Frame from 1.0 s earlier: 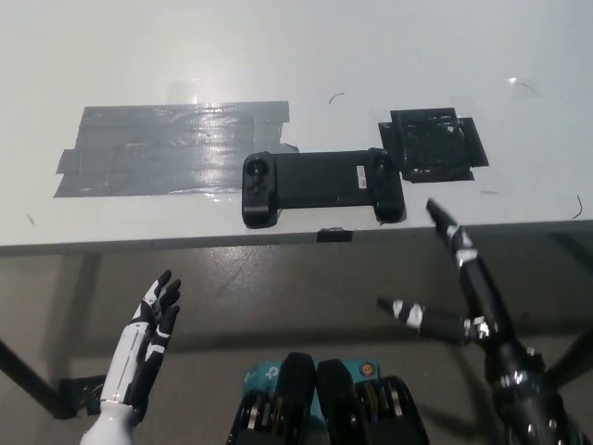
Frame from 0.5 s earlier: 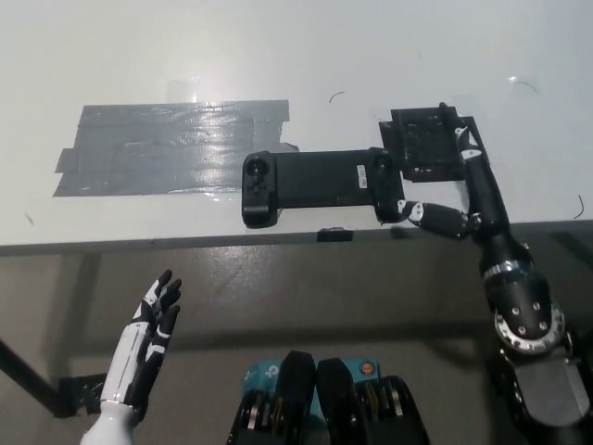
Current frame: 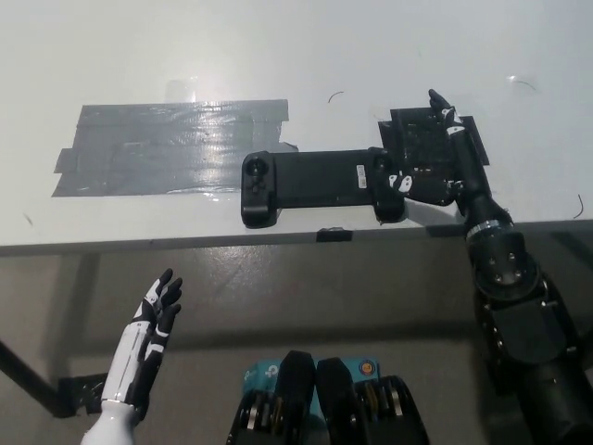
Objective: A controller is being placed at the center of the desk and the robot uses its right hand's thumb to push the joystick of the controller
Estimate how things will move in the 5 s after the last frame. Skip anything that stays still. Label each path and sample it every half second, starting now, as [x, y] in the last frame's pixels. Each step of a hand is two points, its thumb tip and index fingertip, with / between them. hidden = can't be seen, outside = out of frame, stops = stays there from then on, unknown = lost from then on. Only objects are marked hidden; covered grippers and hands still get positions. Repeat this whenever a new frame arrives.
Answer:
left robot hand: [178, 306]/[170, 271] [178, 306]/[170, 271] [179, 304]/[170, 269] [179, 300]/[170, 265] [180, 297]/[171, 261] [179, 295]/[171, 259] [179, 293]/[171, 257] [180, 291]/[171, 255] [180, 287]/[171, 252] [179, 284]/[171, 249] [179, 281]/[170, 246]
right robot hand: [380, 179]/[432, 91] [377, 171]/[428, 88] [376, 171]/[429, 97] [376, 160]/[428, 83] [386, 146]/[429, 73] [407, 112]/[434, 59] [385, 117]/[425, 47] [367, 153]/[412, 76] [375, 157]/[419, 101] [383, 144]/[420, 97] [379, 110]/[436, 36]

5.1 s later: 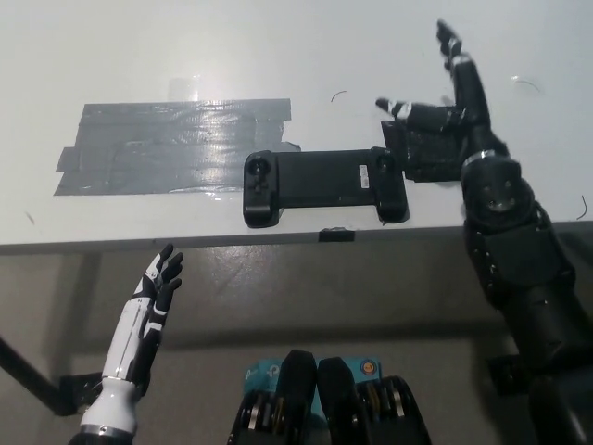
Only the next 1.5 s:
right robot hand: [378, 102]/[440, 21] [388, 64]/[474, 0] [378, 226]/[444, 113] [366, 302]/[414, 198]

